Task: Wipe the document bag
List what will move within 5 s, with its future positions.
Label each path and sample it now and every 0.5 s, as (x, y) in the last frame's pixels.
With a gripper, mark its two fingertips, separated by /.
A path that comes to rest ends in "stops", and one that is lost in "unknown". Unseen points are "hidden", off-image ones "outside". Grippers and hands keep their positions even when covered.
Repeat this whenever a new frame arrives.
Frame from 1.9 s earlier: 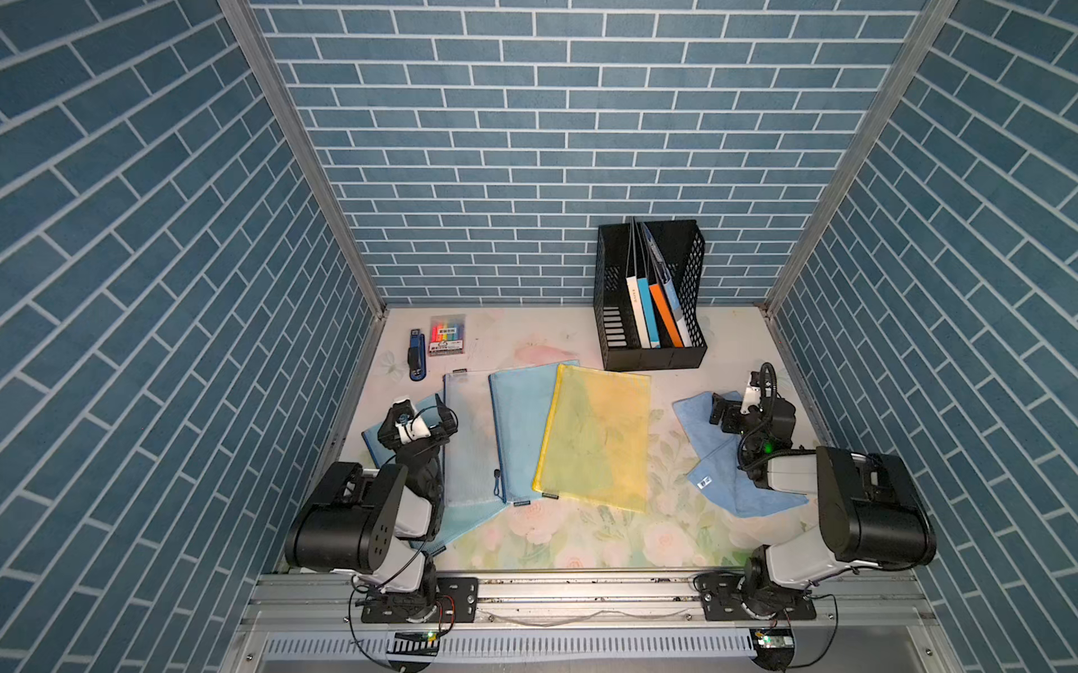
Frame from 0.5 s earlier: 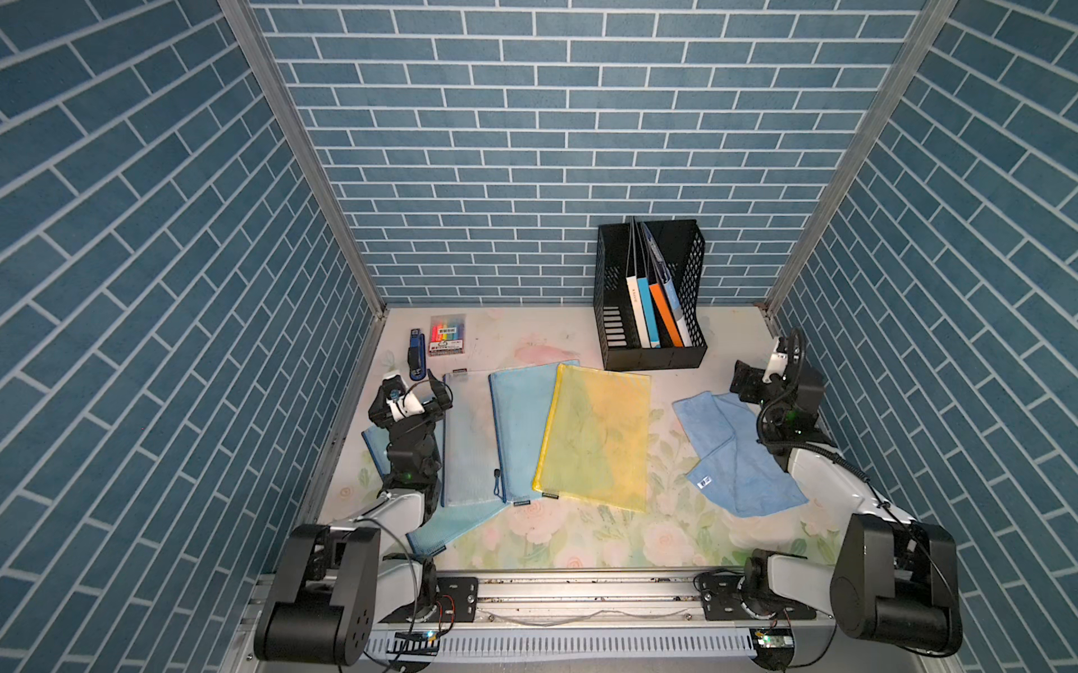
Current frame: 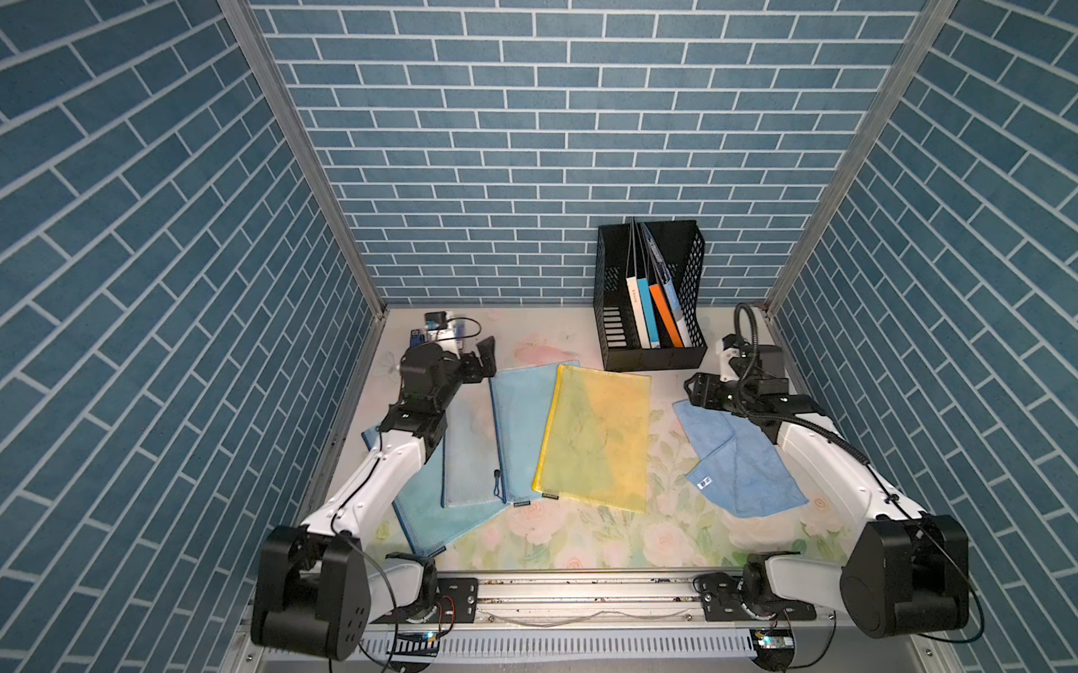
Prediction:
yellow mesh document bag: (596, 436) (596, 436) (595, 435) (596, 435) (602, 434) (617, 432) (637, 429) (643, 434) (648, 439) stops
blue cleaning cloth: (738, 456) (738, 456) (738, 456) (738, 456) (738, 456) (738, 456) (738, 456) (732, 453) (705, 440) (688, 435) (686, 442)
robot's left gripper: (453, 342)/(493, 339) (529, 397)/(557, 395) (544, 405)/(572, 403) (558, 413)/(579, 410) (569, 413)/(573, 412) (595, 406)/(596, 406) (612, 402)/(612, 402) (613, 409)/(614, 408) (612, 415)/(613, 414) (613, 423)/(613, 423) (610, 428)/(611, 428)
robot's right gripper: (685, 384)/(713, 388) (638, 424)/(661, 426) (625, 438)/(645, 440) (619, 435)/(636, 437) (619, 434)/(636, 436) (703, 404)/(738, 413) (715, 441)/(755, 453) (718, 447)/(734, 451) (722, 437)/(723, 437) (653, 431)/(654, 432) (666, 444)/(667, 444)

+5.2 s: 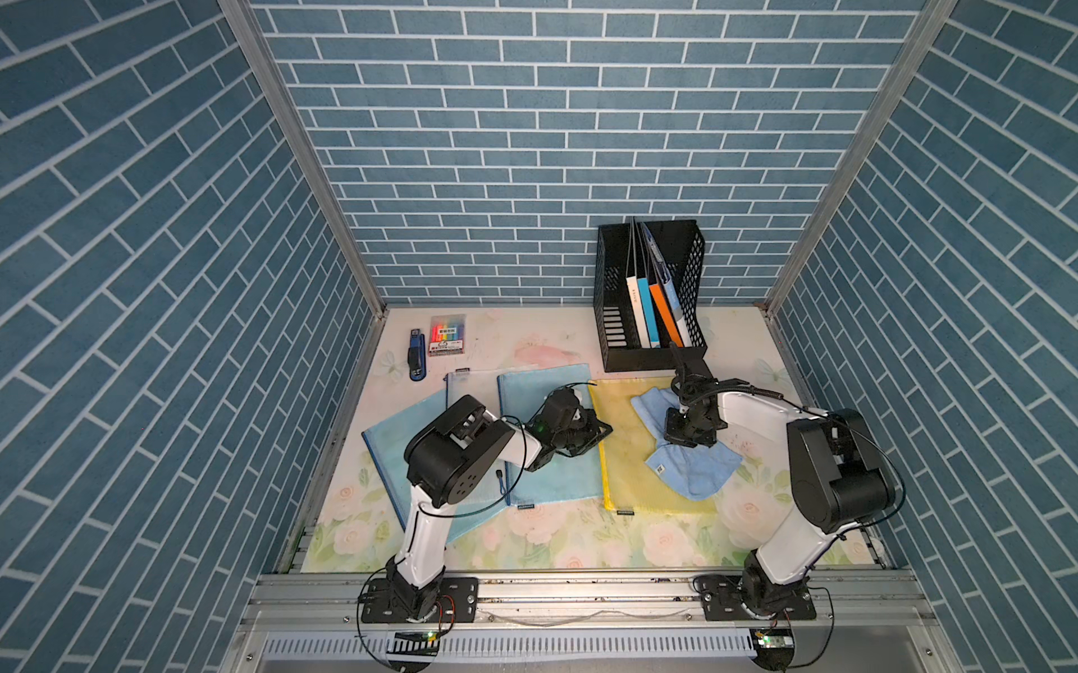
blue cleaning cloth: (686, 444) (678, 436) (671, 426) (633, 415) (665, 424) (683, 432) (648, 428) (644, 432) (640, 436) (669, 438) (669, 452)
robot's right gripper: (672, 441)/(673, 442) (622, 438)/(623, 439) (664, 427)/(666, 427) (609, 418)/(611, 418) (650, 420)/(652, 421) (682, 433)/(683, 433) (608, 418)/(610, 418) (686, 427)/(687, 427) (615, 434)/(616, 434) (646, 435)/(648, 436) (658, 443)/(659, 443)

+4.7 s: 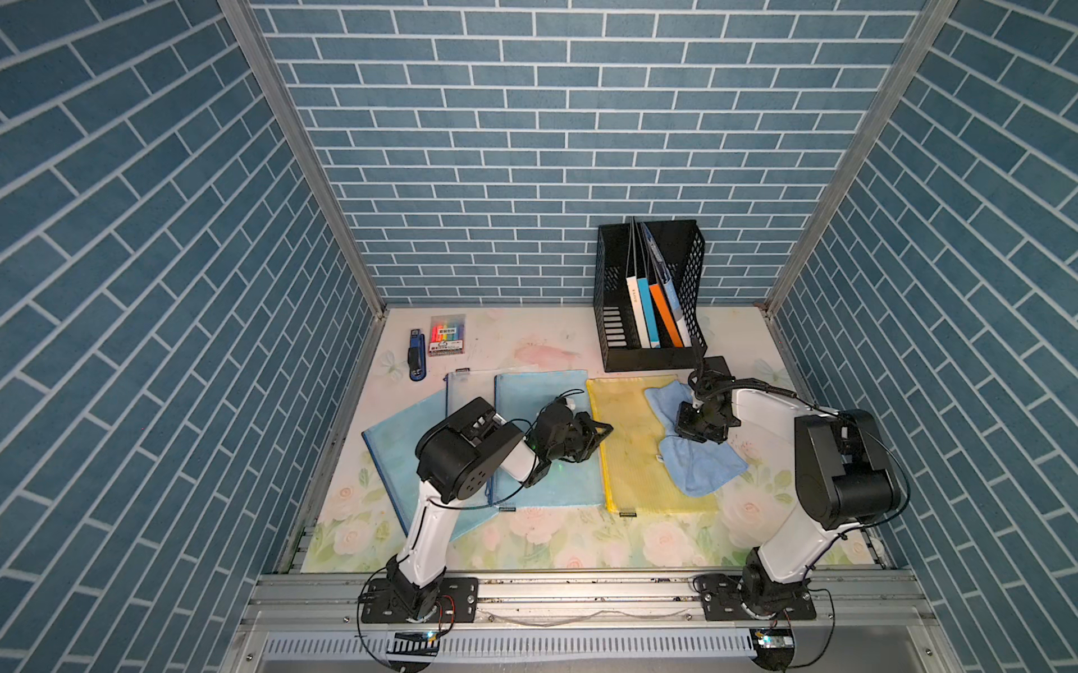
yellow mesh document bag: (649, 444) (647, 441) (644, 441) (644, 441) (644, 441) (643, 442) (642, 441) (641, 440) (640, 440) (637, 422) (598, 390)
blue cleaning cloth: (696, 439) (645, 463) (670, 459) (654, 465) (651, 471) (677, 474) (682, 483) (687, 491) (712, 493) (736, 471) (734, 458)
robot's left gripper: (611, 428)/(611, 428) (612, 425)/(612, 424) (608, 427)/(609, 427) (608, 428)/(608, 427) (609, 428)/(610, 427) (607, 427)/(607, 427) (605, 425)/(606, 424) (609, 424)/(609, 423) (604, 430)/(605, 429) (611, 412)/(611, 412) (592, 359)/(593, 359)
robot's right gripper: (680, 435)/(682, 436) (619, 453)/(621, 453) (633, 459)/(634, 460) (668, 456)/(669, 456) (608, 463)/(609, 463) (680, 467)/(681, 468) (607, 476)/(609, 476) (637, 488)/(639, 488) (709, 484)/(710, 484) (731, 447)/(733, 448) (723, 443)/(724, 444)

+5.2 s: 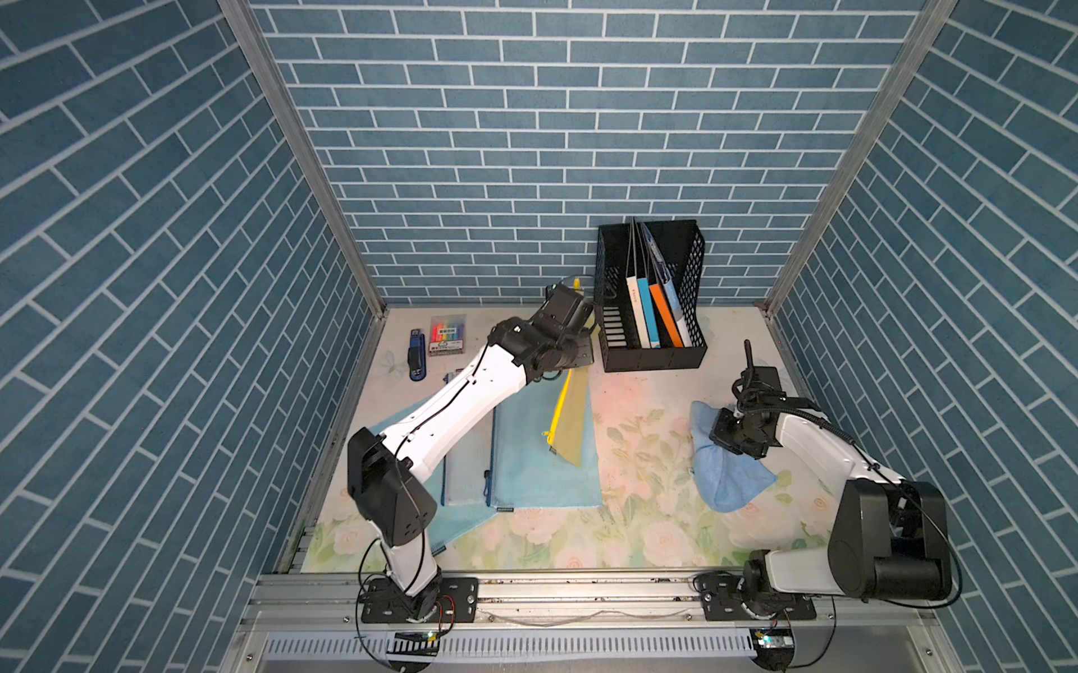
yellow mesh document bag: (573, 377) (598, 404) (623, 415) (640, 425) (653, 434) (651, 441) stops
robot's left gripper: (575, 350)/(576, 349) (616, 382)/(617, 382) (659, 394)/(660, 394) (680, 420)/(682, 420) (677, 418)/(705, 418) (677, 361)/(715, 366) (607, 340)/(640, 338) (568, 347)/(600, 343) (556, 408)/(592, 408) (584, 443)/(617, 438) (597, 472)/(628, 466)
robot's right gripper: (716, 441)/(718, 442) (710, 442)/(711, 443) (715, 444)/(716, 445) (725, 443)/(727, 444) (739, 455)/(740, 456) (749, 443)/(750, 443) (746, 423)/(748, 424) (731, 432)/(732, 432) (719, 426)/(721, 426) (712, 430)/(714, 430) (697, 459)/(699, 460)

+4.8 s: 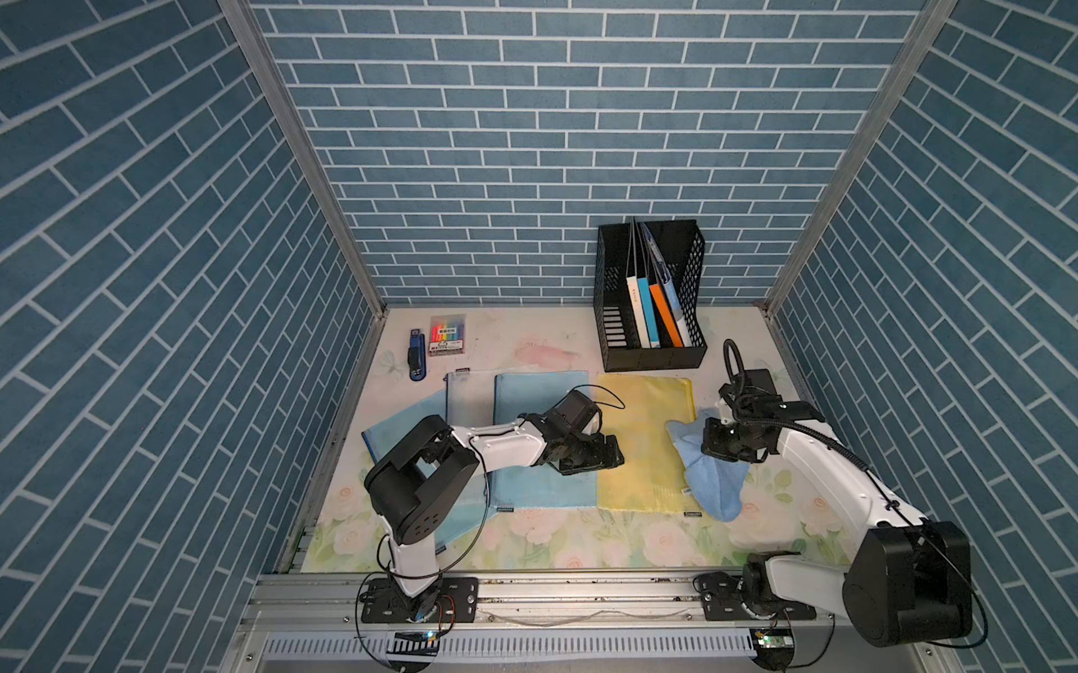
blue cleaning cloth: (711, 461) (710, 468) (709, 473) (671, 472) (678, 461) (660, 441) (670, 428) (652, 424) (665, 422) (668, 437) (651, 472)
robot's left gripper: (591, 467)/(623, 462) (604, 480)/(635, 473) (616, 470)/(630, 466) (616, 474)/(616, 474) (613, 473)/(613, 473) (613, 474)/(613, 474) (607, 475)/(607, 475) (606, 475)/(606, 475) (603, 474)/(604, 474) stops
robot's right gripper: (703, 449)/(704, 450) (692, 471)/(694, 471) (690, 472)/(691, 472) (662, 450)/(664, 450) (659, 462)/(661, 462) (619, 431)/(621, 432) (660, 421)/(661, 421) (640, 411)/(642, 411) (635, 418)/(636, 418) (658, 428)/(659, 428) (613, 471)/(615, 471)

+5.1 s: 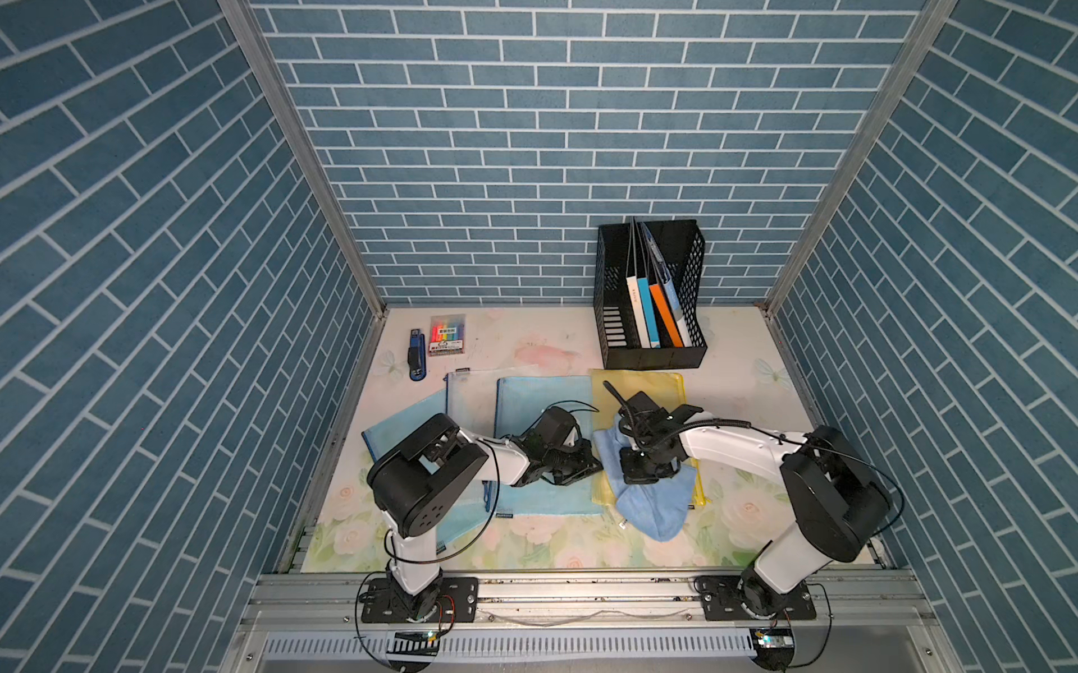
blue cleaning cloth: (649, 480) (679, 487) (637, 480) (690, 461) (625, 411) (667, 414) (669, 411) (628, 406) (667, 411) (738, 419) (779, 422)
robot's right gripper: (630, 480)/(632, 480) (677, 479)/(679, 479) (609, 469)/(610, 469) (681, 457)/(682, 457) (604, 394)/(605, 394) (644, 406)/(645, 406) (666, 407)/(667, 408) (588, 387)/(590, 387) (663, 410)/(665, 410) (734, 405)/(735, 405) (770, 404)/(775, 406)

